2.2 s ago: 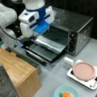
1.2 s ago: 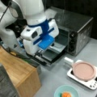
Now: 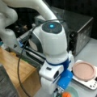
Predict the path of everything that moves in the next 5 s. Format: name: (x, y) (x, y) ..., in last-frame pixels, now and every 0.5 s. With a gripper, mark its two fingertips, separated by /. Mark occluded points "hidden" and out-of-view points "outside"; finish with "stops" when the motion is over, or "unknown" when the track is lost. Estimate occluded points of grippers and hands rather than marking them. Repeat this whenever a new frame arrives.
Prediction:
gripper: (57, 90)/(66, 78) outside/(66, 86) outside/(68, 88) outside/(68, 90) outside/(69, 92) outside/(70, 93) outside/(70, 93) outside/(66, 94) outside/(66, 94) outside/(69, 95) outside/(75, 93)

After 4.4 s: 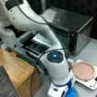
gripper: outside/(68, 95) outside/(74, 94) (75, 92)/(78, 86) (83, 76)/(86, 72) (86, 70)/(89, 66) (85, 68)/(88, 64) (83, 70)/(86, 67) (80, 74)/(88, 65) (80, 72)/(89, 63) (73, 73)/(82, 63) (58, 95)/(67, 82)

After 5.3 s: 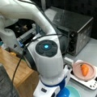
teal bowl: (68, 95) (68, 95) (68, 95) (68, 95) (67, 95) (67, 95) (68, 95) (73, 86) (78, 76) (77, 63) (67, 52)
gripper: outside/(62, 93) outside outside outside outside outside outside outside (70, 87)/(70, 86) (69, 74)/(69, 74) (59, 61)/(59, 61)

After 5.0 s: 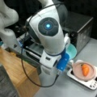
teal bowl: (67, 52) (59, 47) (52, 42) (46, 38) (48, 38) (51, 37) (50, 39) (49, 40) stops
gripper: (59, 61)/(59, 61) (50, 53)/(50, 53) (43, 47)/(44, 47) (40, 44)/(40, 44) (43, 44)/(44, 43) (46, 43)/(47, 42) (46, 43)/(48, 40) (45, 46)/(50, 38) (44, 46)/(51, 38) (45, 47)/(53, 39) (53, 51)/(61, 43)

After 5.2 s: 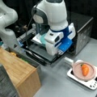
orange toy carrot: (85, 70) (85, 70) (85, 70) (85, 70) (85, 70) (85, 70) (85, 70) (86, 71) (86, 71) (87, 70) (87, 68)
gripper: (59, 55)/(68, 47) (68, 59)/(78, 51) (76, 65)/(89, 58) (81, 66)/(94, 60) (83, 68)/(95, 63) (83, 68)/(95, 63) (81, 70)/(94, 66) (80, 72)/(93, 67) (82, 71)/(92, 68) (84, 70)/(90, 68) (84, 70)/(90, 67)

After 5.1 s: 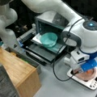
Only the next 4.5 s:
orange toy carrot: (87, 67) (86, 61) (83, 57) (80, 52) (64, 43) (48, 35) (46, 33) (45, 32) (47, 32) (50, 33)
gripper: (84, 69)/(90, 66) (83, 63)/(90, 60) (81, 56)/(89, 56) (78, 51)/(85, 53) (65, 42)/(71, 44) (45, 35)/(50, 37) (42, 34)/(46, 35) (44, 32)/(48, 32) (47, 30)/(51, 31) (49, 33)/(54, 34)

